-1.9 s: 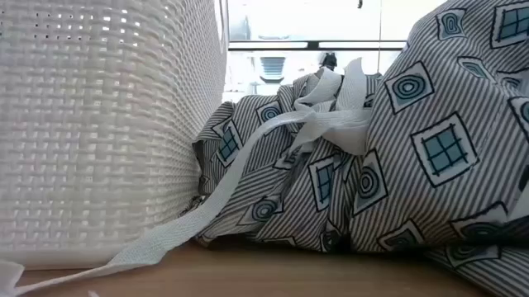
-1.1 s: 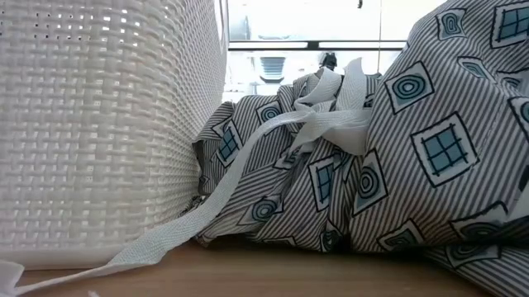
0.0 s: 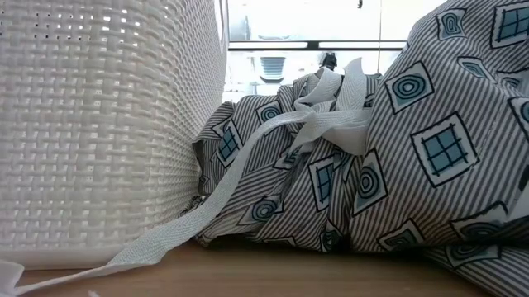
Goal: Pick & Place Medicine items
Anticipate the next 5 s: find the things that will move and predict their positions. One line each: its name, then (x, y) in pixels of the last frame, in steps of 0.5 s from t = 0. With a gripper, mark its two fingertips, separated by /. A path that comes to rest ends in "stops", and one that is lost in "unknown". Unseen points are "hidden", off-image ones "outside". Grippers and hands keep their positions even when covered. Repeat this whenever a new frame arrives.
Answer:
right gripper: outside outside outside outside outside outside (355, 6)/(357, 3) (338, 34)/(341, 32) (321, 80)/(326, 79) (317, 98)/(326, 97) (321, 99)/(333, 98)

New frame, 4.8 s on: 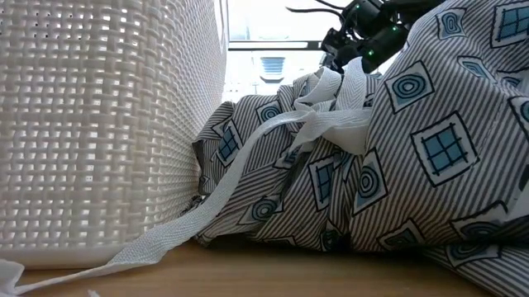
right gripper: (317, 97)/(329, 97) (326, 102)/(340, 101) (332, 107)/(348, 105) (331, 112)/(349, 111) (331, 118)/(350, 117) (326, 141)/(345, 140) (320, 157)/(339, 156) (321, 160)/(334, 159) (325, 156)/(333, 156) (341, 131)/(349, 130) (365, 107)/(372, 106)

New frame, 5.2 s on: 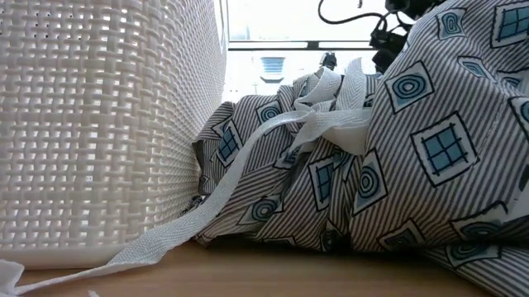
right gripper: (374, 99)/(382, 98) (384, 120)/(392, 119) outside outside outside outside outside outside outside outside (357, 94)/(367, 94)

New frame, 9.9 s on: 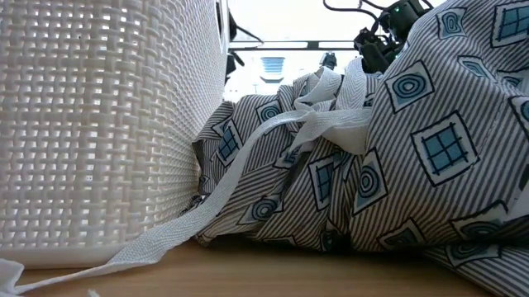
left gripper: (231, 117)/(250, 116) (227, 125)/(246, 123) (223, 139)/(241, 138) outside outside outside outside outside outside outside (239, 128)/(246, 126)

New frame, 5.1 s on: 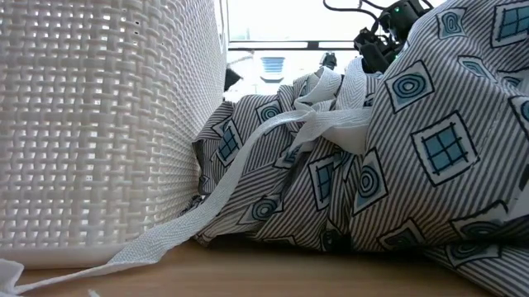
blue bandage roll: hidden (269, 93) (295, 61) (297, 54) (300, 46) (299, 48) (299, 49) (298, 47) (298, 45) (301, 45) (303, 46)
left gripper: (239, 128)/(246, 126) (268, 94)/(271, 92) (292, 60)/(293, 61) (294, 53)/(295, 54) (296, 46)/(297, 47) stops
right gripper: (345, 98)/(355, 98) (345, 98)/(355, 98) (345, 98)/(355, 98) (342, 96)/(353, 97) (340, 93)/(352, 95) (327, 73)/(341, 82) (324, 55)/(321, 65) (317, 45)/(313, 55) (308, 39)/(309, 45) (306, 41)/(309, 36) (306, 45)/(307, 42)

